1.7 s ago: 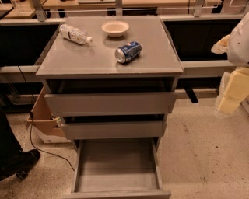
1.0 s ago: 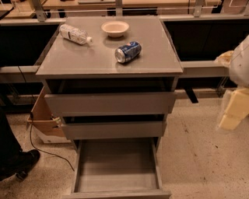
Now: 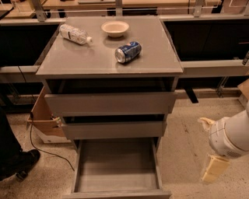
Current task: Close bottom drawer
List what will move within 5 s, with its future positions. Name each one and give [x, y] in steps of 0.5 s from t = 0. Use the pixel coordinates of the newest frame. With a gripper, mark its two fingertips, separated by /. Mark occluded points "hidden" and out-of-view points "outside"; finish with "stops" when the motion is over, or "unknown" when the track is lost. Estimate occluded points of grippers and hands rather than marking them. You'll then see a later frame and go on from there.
robot gripper with yellow fingers: [199, 120]/[204, 182] [195, 126]/[200, 188] [187, 141]/[194, 195] [177, 158]/[185, 197] [170, 167]/[176, 197] [163, 172]/[169, 197] [157, 174]/[163, 197] [152, 173]/[158, 197] [150, 174]/[154, 197] [147, 173]/[151, 197] [144, 170]/[147, 197]

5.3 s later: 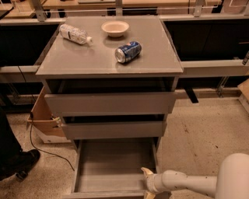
grey wooden drawer: [117, 170] [117, 168] [117, 166] [117, 164] [117, 162] stops
robot gripper with yellow fingers: [142, 168]/[146, 197] [140, 171]/[142, 195] [138, 174]/[139, 191] [137, 175]/[136, 186] [136, 175]/[136, 182] [136, 171]/[136, 180] [135, 162]/[135, 182] [138, 169]/[139, 194] [139, 180]/[139, 191] [139, 183]/[139, 188] [140, 183]/[140, 185]

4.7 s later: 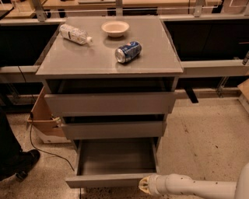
grey wooden drawer: [117, 161] [117, 161] [117, 159] [117, 156] [117, 154] [117, 150] [117, 147] [117, 146] stops
robot gripper with yellow fingers: [139, 184]/[139, 187] [141, 182]/[141, 185] [142, 179]/[142, 182] [142, 176]/[142, 179] [141, 173]/[141, 175] [141, 165]/[141, 167] [141, 161]/[140, 163] [141, 159]/[140, 162] [142, 158]/[141, 161] [145, 157]/[143, 159] [146, 157]/[144, 159]

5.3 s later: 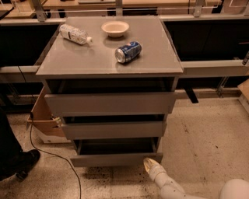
grey wooden drawer: [117, 145] [117, 145] [117, 145] [117, 144] [117, 143] [117, 143] [117, 142] [117, 141] [117, 140] stops
robot gripper with yellow fingers: [147, 158]/[144, 160] [147, 157]/[144, 158] [147, 156]/[145, 157] [148, 155]/[146, 156] [148, 154]/[146, 155] [147, 153]/[145, 154] [147, 152]/[144, 153] [146, 150]/[144, 151] [144, 149]/[142, 149] [142, 147]/[140, 148] [142, 147]/[139, 147]

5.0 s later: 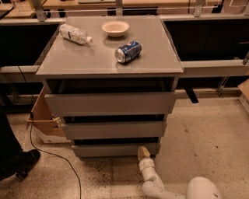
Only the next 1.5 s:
robot gripper with yellow fingers: [142, 147]/[139, 147] [150, 151]/[147, 152] [154, 156]/[151, 158] [155, 160]/[153, 161]

